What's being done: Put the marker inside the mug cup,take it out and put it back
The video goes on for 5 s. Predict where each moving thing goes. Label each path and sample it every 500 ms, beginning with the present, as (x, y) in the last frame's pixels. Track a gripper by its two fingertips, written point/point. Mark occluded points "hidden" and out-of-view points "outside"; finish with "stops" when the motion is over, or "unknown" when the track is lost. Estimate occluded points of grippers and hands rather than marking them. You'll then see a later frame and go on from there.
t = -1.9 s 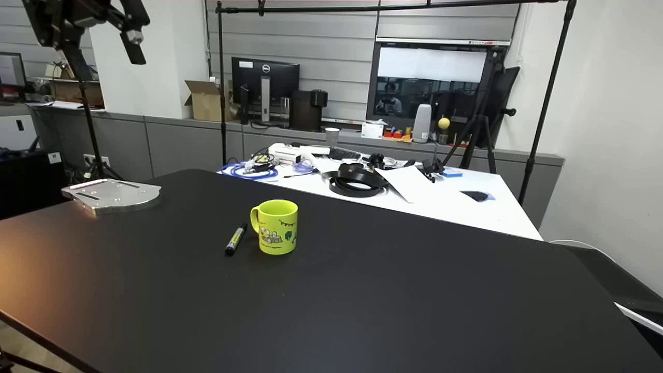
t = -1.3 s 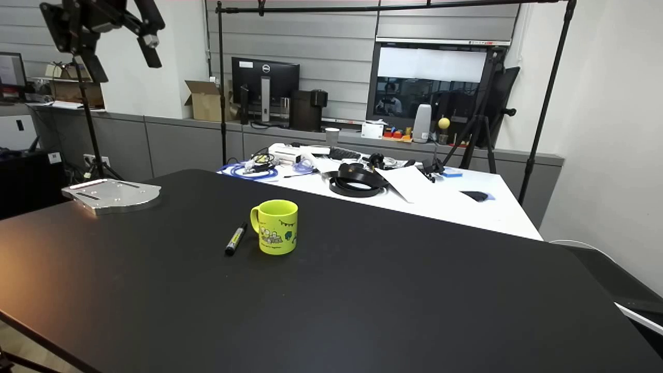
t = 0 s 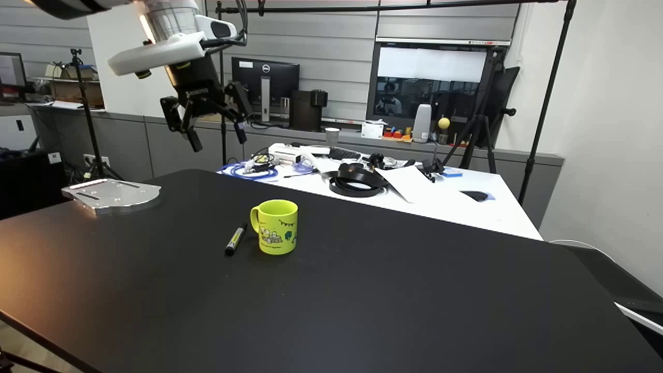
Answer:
black and grey marker: (236, 239) (236, 239) (236, 239) (236, 239) (236, 239) (236, 239) (236, 239) (232, 239) (236, 218) (237, 198) (237, 179)
gripper: (242, 141)/(201, 149) (250, 184)/(211, 190) (238, 212)/(203, 210) (240, 220)/(205, 217) (246, 229)/(210, 226) (248, 235)/(212, 233) (244, 246)/(217, 244) (234, 246)/(225, 245) (239, 226)/(230, 226) (240, 177)/(230, 177) (239, 167)/(230, 166)

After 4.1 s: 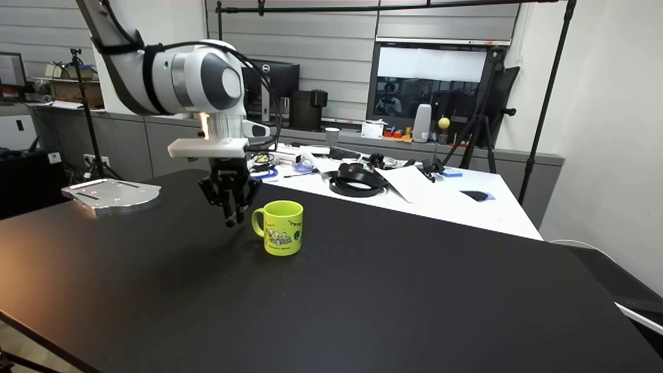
black and grey marker: (236, 214) (237, 195) (237, 176) (240, 167) (247, 176) (254, 185) (261, 192) (267, 196) (269, 199) (272, 207) (279, 217)
gripper: (240, 220)/(231, 220) (241, 172)/(231, 172) (236, 168)/(228, 166) (231, 171)/(223, 170) (226, 181)/(218, 178) (246, 190)/(238, 187) (253, 195)/(247, 191) (259, 198)/(254, 194) (256, 200)/(253, 195) (255, 198)/(253, 190) (272, 200)/(264, 183)

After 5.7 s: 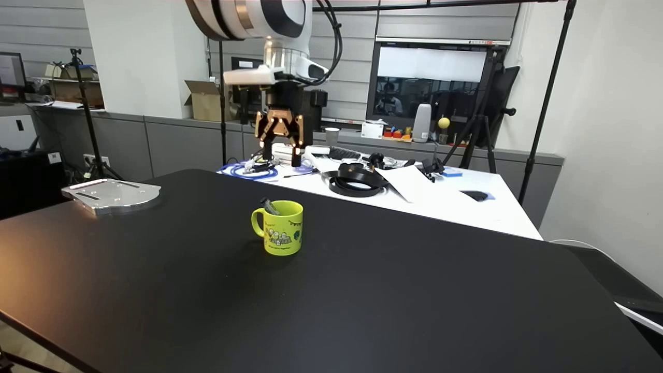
black and grey marker: (280, 221) (280, 221) (280, 221) (280, 221) (280, 221) (280, 221) (276, 213) (268, 198) (260, 182) (252, 175) (244, 182)
gripper: (295, 166)/(269, 160) (299, 187)/(271, 181) (282, 201)/(253, 194) (278, 208)/(248, 201) (278, 208)/(248, 201) (274, 212)/(256, 206) (273, 208)/(266, 206) (272, 197)/(265, 195) (254, 168)/(247, 167) (245, 157)/(237, 157) (239, 167)/(230, 167)

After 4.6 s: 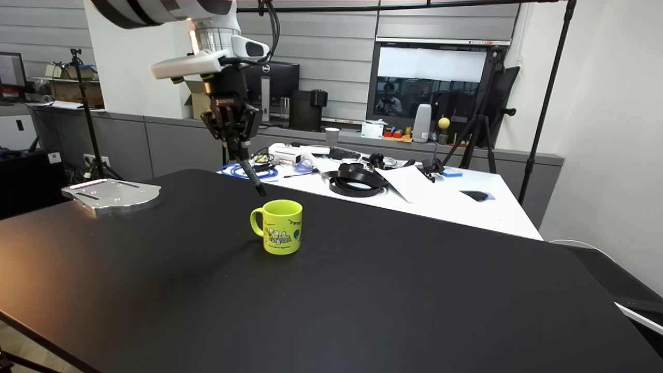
black and grey marker: (251, 174) (242, 184) (237, 197) (231, 209) (236, 225) (238, 236) stops
gripper: (244, 158)/(236, 158) (237, 171)/(229, 171) (229, 192)/(220, 192) (228, 200)/(219, 200) (238, 204)/(229, 204) (243, 216)/(215, 217) (233, 219)/(192, 219) (234, 205)/(196, 203) (241, 206)/(205, 204) (246, 217)/(212, 215) (246, 228)/(215, 226)

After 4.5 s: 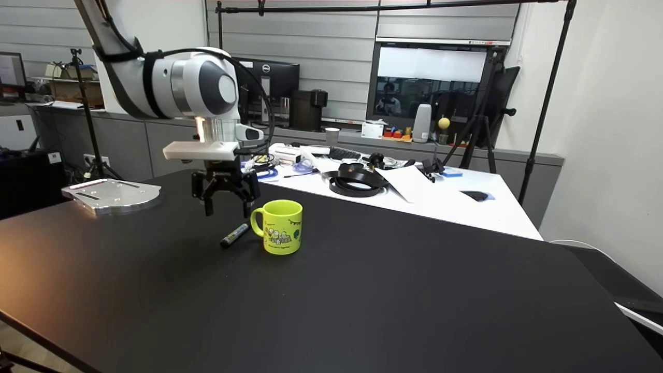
black and grey marker: (235, 235) (236, 233) (237, 230) (237, 226) (235, 202) (240, 185) (247, 180) (244, 188) (254, 192) (264, 189) (268, 190)
gripper: (246, 215)/(212, 214) (247, 228)/(215, 225) (243, 234)/(228, 233) (243, 227)/(235, 227) (238, 202)/(230, 202) (246, 188)/(239, 187) (252, 183)/(246, 181) (244, 195)/(238, 193) (259, 195)/(253, 193) (266, 195)/(262, 192) (263, 202)/(261, 198)

